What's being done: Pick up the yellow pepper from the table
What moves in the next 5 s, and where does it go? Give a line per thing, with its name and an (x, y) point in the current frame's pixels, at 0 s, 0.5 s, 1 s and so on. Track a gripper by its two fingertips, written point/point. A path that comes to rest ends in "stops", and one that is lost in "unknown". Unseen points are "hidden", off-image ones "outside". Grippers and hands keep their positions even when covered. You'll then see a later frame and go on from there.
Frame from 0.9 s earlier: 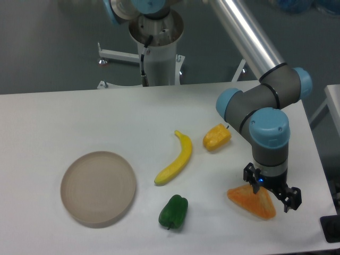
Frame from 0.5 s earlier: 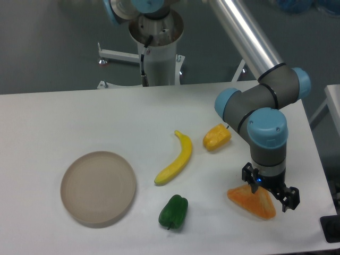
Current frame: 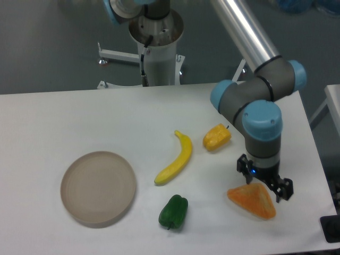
yellow pepper: (217, 138) (217, 138) (217, 138) (217, 138) (217, 138) (216, 138) (216, 138) (219, 139) (228, 141) (236, 142) (241, 144)
gripper: (280, 200)/(252, 183) (254, 168)/(230, 152) (237, 139)/(217, 121) (230, 138)/(211, 120) (225, 140)/(207, 122) (225, 139)/(207, 122) (226, 141)/(208, 123) (226, 140)/(210, 124) (227, 138)/(215, 127) (246, 141)/(233, 132) (254, 147)/(239, 138)

